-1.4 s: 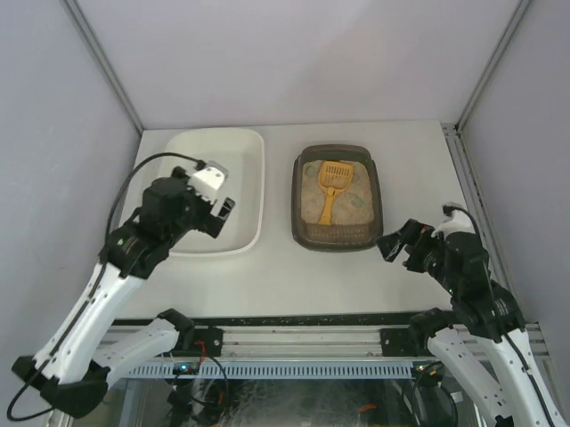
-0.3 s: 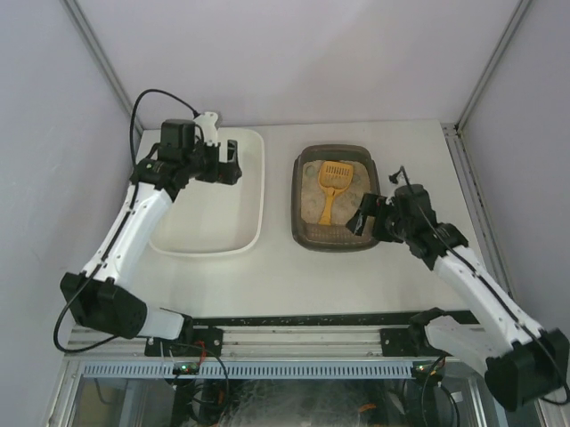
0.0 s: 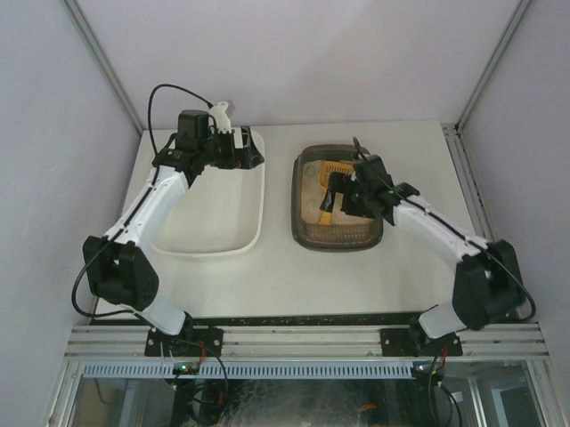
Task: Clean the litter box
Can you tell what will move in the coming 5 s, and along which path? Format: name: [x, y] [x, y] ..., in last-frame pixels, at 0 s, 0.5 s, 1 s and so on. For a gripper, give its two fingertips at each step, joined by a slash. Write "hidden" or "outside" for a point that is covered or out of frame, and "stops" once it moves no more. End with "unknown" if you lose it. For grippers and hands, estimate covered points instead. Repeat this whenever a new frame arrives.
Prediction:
yellow slotted litter scoop: [333, 184] [333, 184] [333, 184] [333, 185] [331, 186] [327, 185] [322, 186] [318, 189] [317, 190] [319, 185] [336, 190]
robot's left gripper: [238, 158]/[263, 159] [245, 164]/[267, 164] [243, 161]/[266, 162] [243, 162]/[265, 164] [263, 155]/[280, 160] [297, 167]/[314, 172] [306, 164]/[314, 165] [309, 169]/[309, 169] [303, 168]/[304, 168] [299, 169]/[304, 166] [259, 160]/[279, 143]
robot's right gripper: [322, 208]/[351, 213] [321, 204]/[341, 207] [324, 203]/[335, 204] [330, 201]/[331, 202] [330, 199]/[332, 199] [332, 201]/[335, 201] [322, 207]/[324, 207] [319, 211]/[325, 211] [317, 217]/[330, 222] [317, 203]/[318, 203] [337, 205]/[337, 206]

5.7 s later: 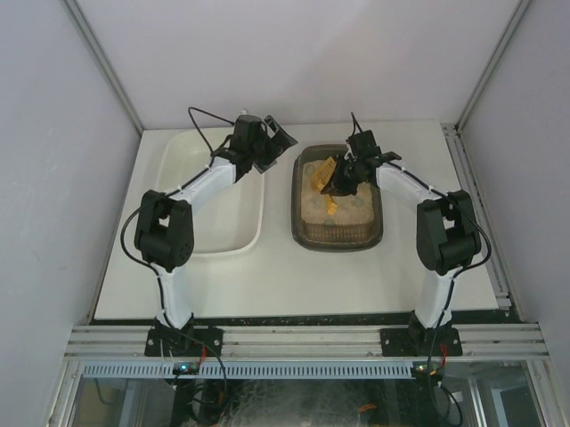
yellow slotted litter scoop: [326, 180] [321, 178] [328, 182] [341, 179] [343, 185] [348, 198] [344, 198] [339, 198] [339, 196] [316, 194] [273, 197]
grey litter clump: [310, 172] [311, 171] [323, 173] [337, 174] [337, 178] [340, 191] [334, 192] [328, 194] [329, 192] [305, 190] [266, 194]
robot's left gripper: [277, 160]/[295, 142] [272, 159]/[292, 142] [266, 163]/[286, 147] [259, 164]/[280, 149] [256, 165]/[278, 151] [238, 172]/[263, 163] [229, 174]/[257, 168] [238, 177]/[259, 187] [247, 204]/[260, 218] [227, 191]/[245, 203] [167, 183]/[193, 187]
robot's right gripper: [325, 193]/[326, 193] [315, 190]/[316, 191] [325, 203]/[325, 203] [329, 199]/[329, 200] [327, 204]/[327, 204] [338, 212]/[338, 212] [329, 212]/[330, 212] [330, 220]/[330, 220] [333, 219]/[333, 219] [326, 221]/[327, 221] [265, 210]/[265, 210]

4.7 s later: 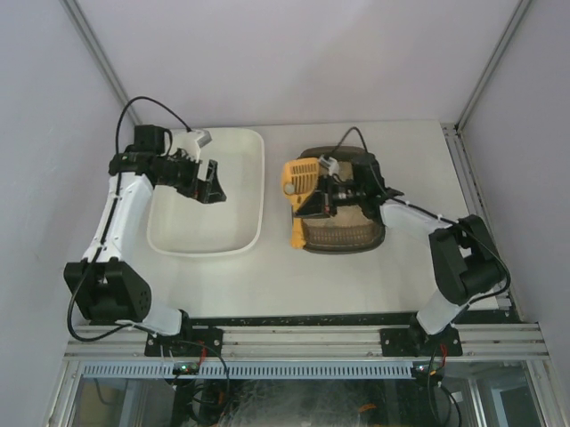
yellow slotted litter scoop: [300, 191] [252, 203] [252, 227] [260, 218] [269, 211] [277, 205] [279, 202] [284, 199] [287, 181] stops
grey litter clump: [289, 188] [248, 199] hidden hidden hidden [248, 238] stops
robot's left gripper: [204, 188]/[225, 198] [145, 187]/[173, 186] [148, 193]/[176, 191] [166, 196]/[188, 198] [213, 190]/[228, 202] [258, 187]/[268, 198] [275, 189]/[276, 191] [281, 189]/[281, 189] [283, 170]/[283, 170] [278, 172]/[278, 172] [279, 175]/[279, 175]
robot's right gripper: [295, 215]/[295, 215] [259, 228]/[260, 228] [266, 236]/[266, 236] [265, 237]/[266, 237] [272, 231]/[273, 231] [281, 233]/[282, 233] [279, 233]/[280, 233] [288, 239]/[297, 236] [293, 225]/[302, 223] [288, 219]/[296, 218] [284, 208]/[302, 206]

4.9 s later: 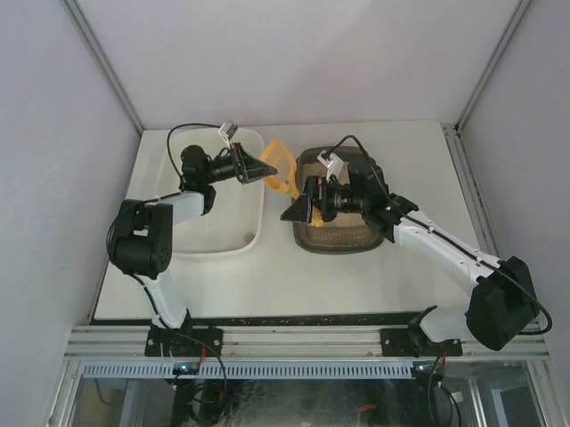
yellow slotted litter scoop: [286, 174] [292, 189] [291, 195] [291, 195] [291, 195] [306, 193] [336, 188] [359, 182] [350, 181] [351, 181] [355, 182]
robot's left gripper: [278, 171]/[278, 171] [287, 185]/[287, 185] [286, 189]/[286, 189] [287, 187]/[287, 187] [287, 187]/[287, 187] [286, 187]/[286, 187] [270, 184]/[286, 184] [239, 179]/[266, 176] [265, 176]/[290, 167] [261, 179]/[286, 171] [259, 181]/[284, 173]
robot's right gripper: [283, 215]/[300, 213] [289, 192]/[307, 189] [282, 208]/[301, 204] [284, 199]/[302, 195] [274, 220]/[293, 215] [285, 229]/[286, 228] [297, 224]/[298, 224] [352, 210]/[353, 210] [353, 200]/[355, 199] [361, 202]/[363, 201] [355, 204]/[357, 204]

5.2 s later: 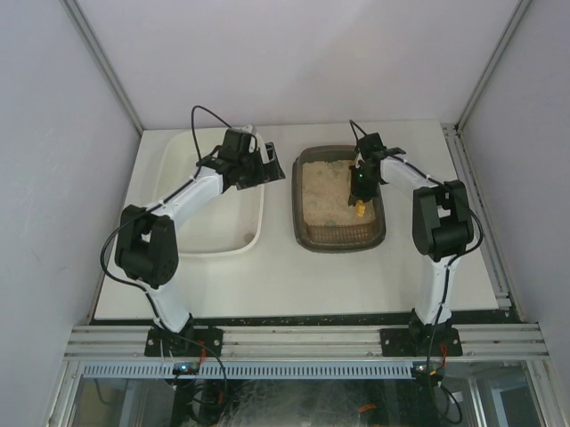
yellow slotted litter scoop: [357, 182] [355, 182] [361, 199] [355, 200] [349, 198] [342, 194] [321, 191] [274, 195] [236, 206] [240, 212] [285, 207]
grey litter clump: hidden hidden [349, 193] [342, 192] [336, 190] [328, 187] [308, 186] [271, 189] hidden hidden [200, 246]
robot's left gripper: [258, 183]/[284, 176] [258, 186]/[283, 179] [252, 185]/[278, 181] [229, 187]/[258, 188] [221, 187]/[250, 194] [210, 178]/[237, 184] [185, 183]/[213, 185] [151, 189]/[178, 182] [140, 194]/[168, 185] [130, 196]/[160, 187] [163, 182]/[191, 179]
robot's right gripper: [350, 205]/[351, 205] [344, 207]/[345, 208] [347, 220]/[348, 221] [333, 221]/[333, 222] [335, 219]/[335, 220] [331, 215]/[331, 216] [322, 221]/[322, 222] [259, 222]/[260, 222] [246, 237]/[247, 236] [263, 230]/[264, 229] [298, 217]/[299, 216]

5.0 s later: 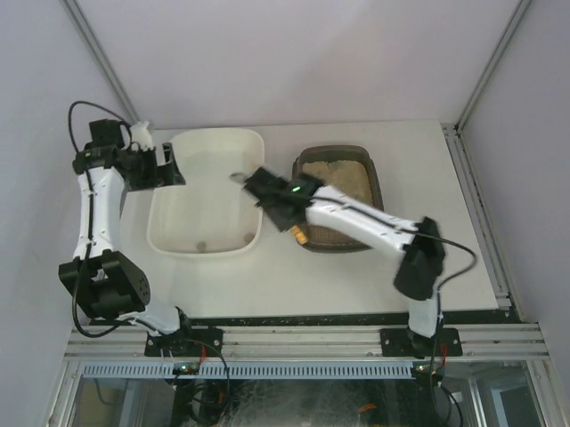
yellow slotted litter scoop: [278, 209] [355, 193] [358, 198] [355, 194] [355, 192] [355, 189] [351, 189] [350, 199] [358, 198] [358, 197] [351, 199]
grey litter clump: [355, 187] hidden hidden hidden hidden hidden [339, 189] [338, 193] [347, 190] [347, 192] [338, 196]
robot's left gripper: [157, 186]/[185, 182] [242, 149]/[267, 144] [255, 155]/[278, 145] [252, 158]/[275, 148] [250, 156]/[274, 146] [248, 155]/[273, 147] [248, 160]/[273, 158] [243, 172]/[268, 177] [228, 180]/[254, 190] stops
robot's right gripper: [288, 221]/[290, 220] [355, 229]/[357, 229] [367, 228]/[368, 228] [365, 225]/[367, 225] [351, 225]/[353, 225] [342, 216]/[343, 217] [340, 217]/[341, 217] [336, 232]/[337, 233] [343, 222]/[343, 222] [336, 225]/[336, 225] [341, 223]/[341, 223]

